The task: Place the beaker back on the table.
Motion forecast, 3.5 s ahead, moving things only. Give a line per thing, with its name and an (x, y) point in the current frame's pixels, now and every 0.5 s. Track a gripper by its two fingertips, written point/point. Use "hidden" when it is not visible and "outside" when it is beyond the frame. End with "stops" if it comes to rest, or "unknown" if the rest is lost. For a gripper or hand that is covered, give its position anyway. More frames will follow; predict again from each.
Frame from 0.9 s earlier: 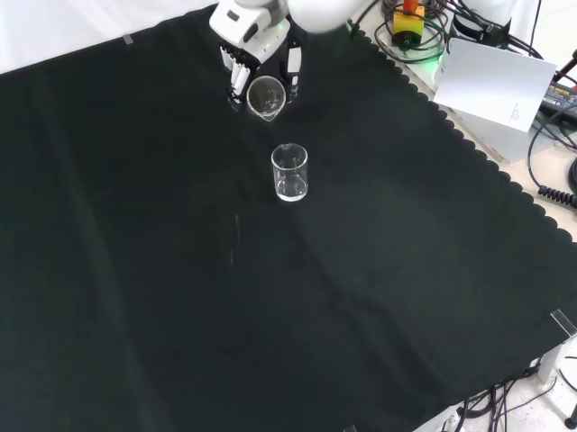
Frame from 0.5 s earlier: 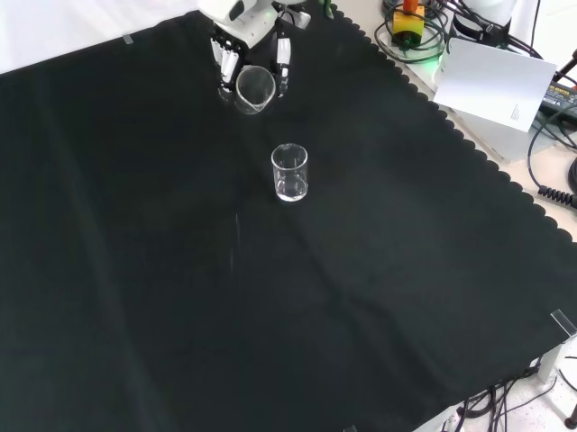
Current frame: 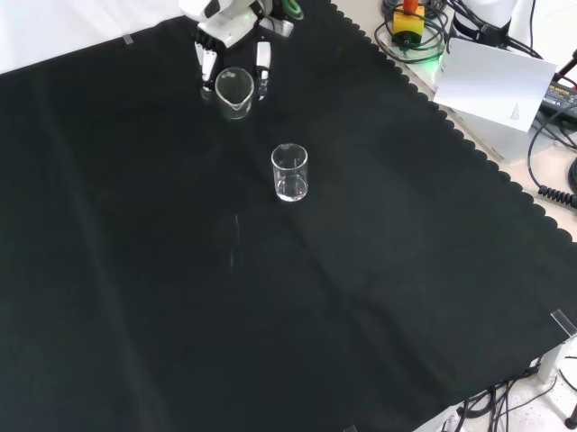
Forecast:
clear glass beaker: (234, 93) (218, 120) (212, 142) (209, 155) (208, 162) (207, 165) stops
robot gripper: (208, 98)/(261, 95) (192, 124)/(244, 120) (186, 145)/(238, 142) (183, 157)/(233, 154) (182, 165)/(232, 161) (181, 168)/(231, 164) (174, 166)/(227, 163) (172, 158)/(228, 154)

